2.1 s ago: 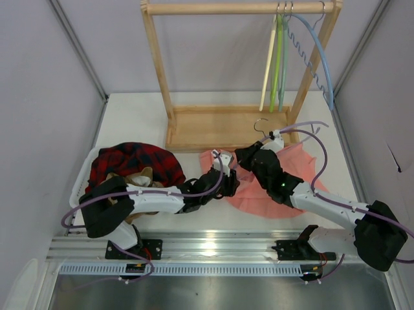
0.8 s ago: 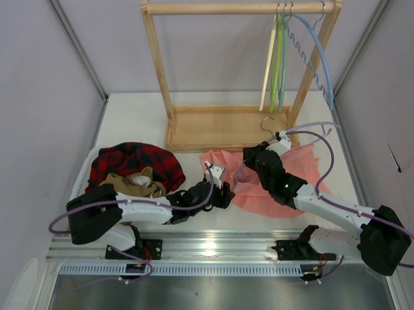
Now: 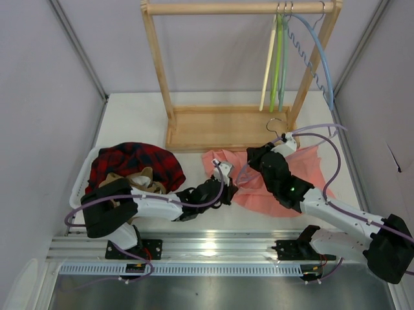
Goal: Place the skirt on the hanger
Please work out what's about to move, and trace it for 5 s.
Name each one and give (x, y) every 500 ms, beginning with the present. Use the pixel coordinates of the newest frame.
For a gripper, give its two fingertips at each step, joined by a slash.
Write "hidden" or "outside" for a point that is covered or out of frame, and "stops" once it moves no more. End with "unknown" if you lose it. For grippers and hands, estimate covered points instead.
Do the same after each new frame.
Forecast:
purple hanger: (289, 147) (291, 150) (297, 164) (293, 165) (288, 159) (285, 154) (283, 153) (282, 152) (280, 152) (275, 151) (275, 151)
left gripper: (237, 187)/(237, 190) (233, 192)/(234, 194) (234, 198)/(235, 200) (235, 197)/(235, 200) (240, 210)/(240, 213) (243, 204)/(243, 207) (237, 187)/(237, 191) (241, 184)/(241, 188) (246, 174)/(248, 178) (244, 171)/(246, 175) (244, 171)/(246, 174)
right gripper: (248, 150)/(248, 158) (251, 150)/(252, 160) (259, 163)/(261, 170) (254, 164)/(256, 172) (249, 161)/(251, 169) (246, 158)/(248, 165) (245, 157)/(247, 164) (243, 157)/(247, 164) (243, 158)/(246, 163) (246, 161)/(251, 171) (248, 180)/(254, 188)

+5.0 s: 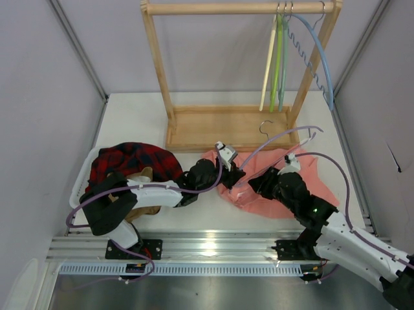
purple hanger: (275, 151) (275, 152) (273, 153) (273, 152) (268, 150) stops
right gripper: (248, 181)/(254, 189) (243, 189)/(247, 196) (242, 190)/(245, 197) (243, 189)/(247, 197) (239, 190)/(243, 197) (236, 192)/(239, 196) (234, 191)/(237, 195) (235, 188)/(237, 192) (235, 185)/(238, 189) (236, 184)/(238, 187) (233, 186)/(235, 190)

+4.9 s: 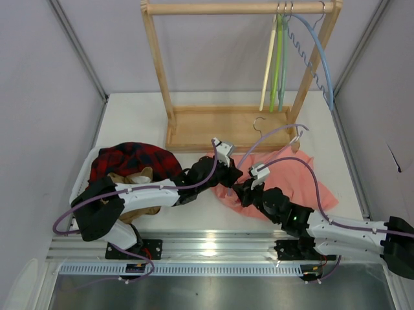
pink skirt: (272, 182) (272, 182) (272, 182) (272, 182) (272, 183) (272, 183) (272, 183) (268, 184) (249, 188) (218, 192) (206, 173)
purple hanger: (267, 150) (267, 150) (267, 150) (267, 150) (268, 150) (267, 149) (265, 148) (260, 142) (234, 142) (192, 141) (177, 105)
left gripper: (241, 171)/(243, 174) (241, 171)/(243, 174) (242, 171)/(244, 174) (242, 170)/(244, 174) (243, 170)/(245, 173) (243, 170)/(244, 173) (241, 169)/(242, 172) (234, 161)/(235, 164) (208, 158)/(210, 162) (167, 157)/(169, 161) (156, 123)/(160, 125)
right gripper: (233, 185)/(235, 189) (230, 188)/(232, 192) (232, 188)/(235, 192) (229, 192)/(232, 195) (232, 187)/(234, 190) (232, 185)/(234, 189) (237, 183)/(240, 187) (238, 183)/(247, 180) (252, 173)/(268, 167) (272, 158)/(290, 157) (265, 161)/(276, 166)

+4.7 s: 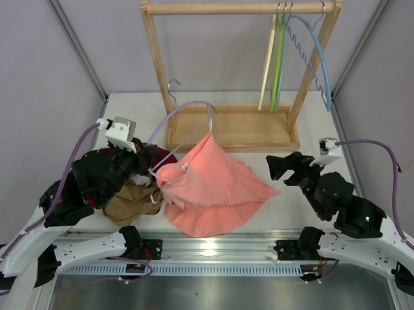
pink skirt: (212, 189) (200, 158) (193, 132) (192, 128) (192, 128) (191, 128) (191, 128) (191, 127) (192, 124) (193, 122) (189, 115)
purple hanger: (180, 128) (175, 83) (173, 47) (172, 49) (169, 56) (168, 59) (169, 61) (170, 61) (175, 58) (180, 56) (179, 55)
left gripper: (153, 145)/(156, 149) (159, 102)/(163, 104) (170, 68)/(175, 69) (170, 66)/(174, 66) (168, 69)/(173, 69) (157, 79)/(166, 82) (149, 110)/(164, 118) (174, 136)/(184, 148) (182, 120)/(192, 133) (190, 104)/(201, 117) (186, 93)/(196, 104)
right gripper: (267, 157)/(285, 157) (263, 165)/(269, 174) (259, 171)/(262, 183) stops

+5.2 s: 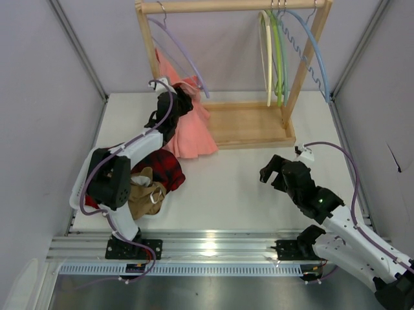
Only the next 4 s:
pink skirt: (186, 112) (187, 121) (188, 127) stops
purple hanger: (178, 54) (175, 58) (173, 60) (174, 60) (174, 60) (174, 60) (165, 61) (166, 60) (170, 60)
left gripper: (182, 89)/(191, 100) (161, 103)/(178, 111) (144, 117)/(165, 125) (138, 125)/(159, 135) (156, 91)/(173, 93) (174, 56)/(188, 52) (150, 64)/(163, 60) (134, 75)/(146, 68) (115, 119)/(135, 124)
right gripper: (261, 171)/(263, 181) (261, 171)/(263, 182) (259, 170)/(262, 181) (256, 167)/(258, 179) (257, 164)/(259, 177) stops

